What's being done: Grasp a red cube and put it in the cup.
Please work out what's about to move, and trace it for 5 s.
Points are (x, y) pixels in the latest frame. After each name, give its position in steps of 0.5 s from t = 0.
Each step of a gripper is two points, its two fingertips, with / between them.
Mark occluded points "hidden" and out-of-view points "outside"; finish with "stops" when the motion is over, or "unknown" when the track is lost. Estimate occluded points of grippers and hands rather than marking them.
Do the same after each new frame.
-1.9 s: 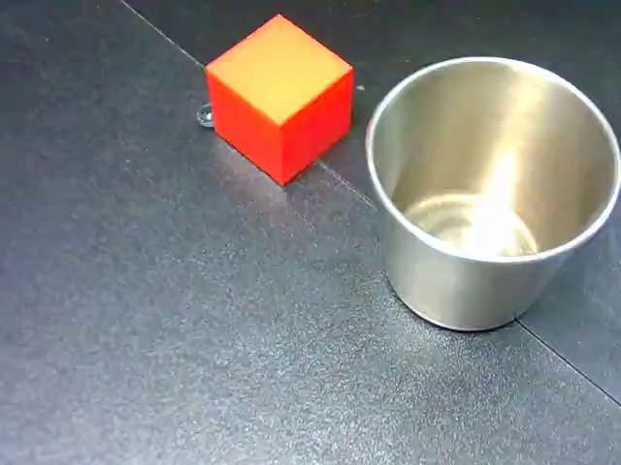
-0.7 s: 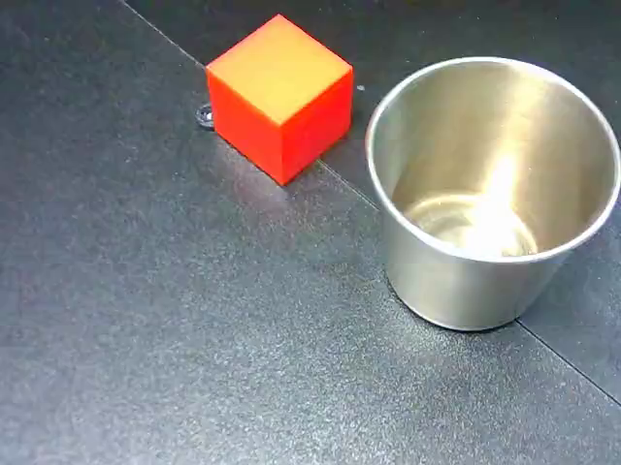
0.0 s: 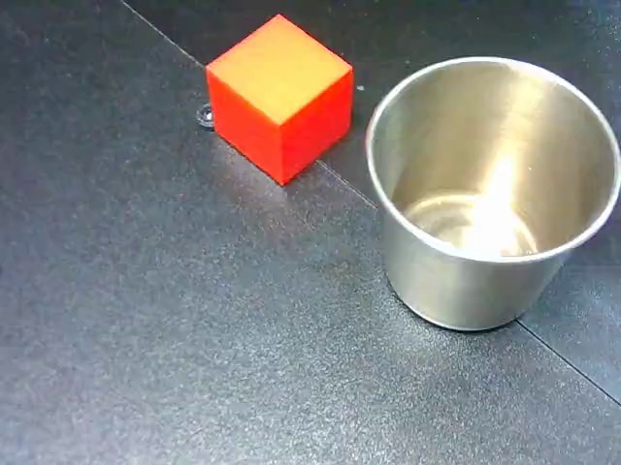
red cube: (280, 99) (280, 99) (280, 99) (280, 99) (280, 99) (280, 99) (280, 99) (280, 99) (292, 88) (282, 43) (261, 8)
green gripper: outside outside outside outside outside outside (194, 144)/(339, 52) (206, 163)/(343, 69) (238, 156)/(347, 73) (239, 104)/(329, 36) (215, 65)/(310, 2)

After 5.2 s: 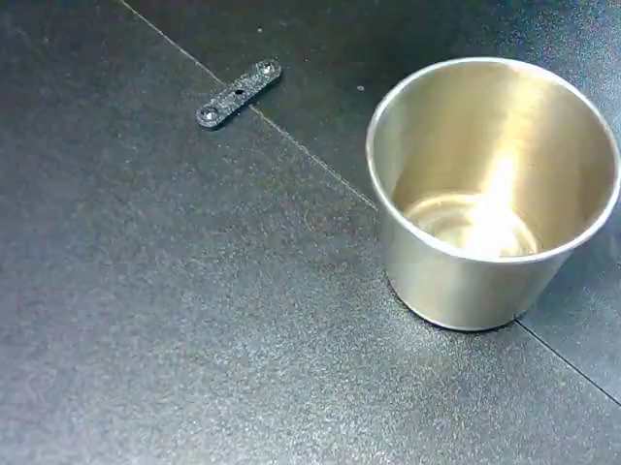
red cube: hidden hidden (517, 0) (505, 38) (533, 87) (537, 92) (531, 86) (514, 69) (501, 108) (465, 205) (465, 205)
steel cup: (487, 190) (487, 190) (487, 190) (487, 190) (487, 190) (487, 190) (487, 190) (487, 190) (482, 189) (470, 186) (470, 186)
green gripper: outside outside outside (437, 103)/(548, 27) (471, 155)/(575, 74) (474, 160)/(578, 78) (467, 153)/(572, 72) (449, 136)/(556, 57) (434, 147)/(557, 68) (390, 167)/(557, 87) outside

